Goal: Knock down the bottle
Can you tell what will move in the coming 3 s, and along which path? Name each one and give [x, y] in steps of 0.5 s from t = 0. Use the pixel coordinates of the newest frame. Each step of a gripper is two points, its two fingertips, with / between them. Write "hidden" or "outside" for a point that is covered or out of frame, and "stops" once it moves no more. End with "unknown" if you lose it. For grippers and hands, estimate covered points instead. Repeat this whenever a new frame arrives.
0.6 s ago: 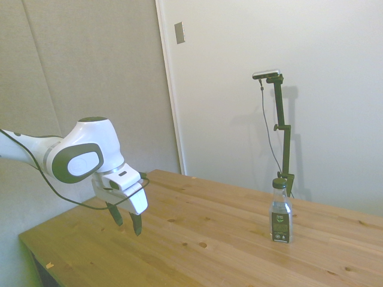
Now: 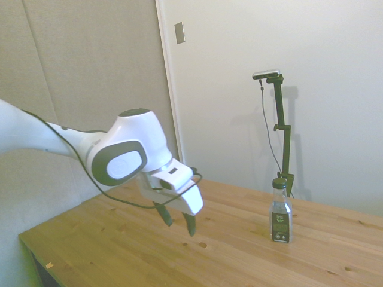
gripper: [190, 231]/[169, 222] [245, 219]/[219, 212] [287, 207]/[258, 204] [289, 200]/[274, 199] [283, 198]/[279, 197] [281, 188]/[281, 188] [282, 185]/[282, 185]

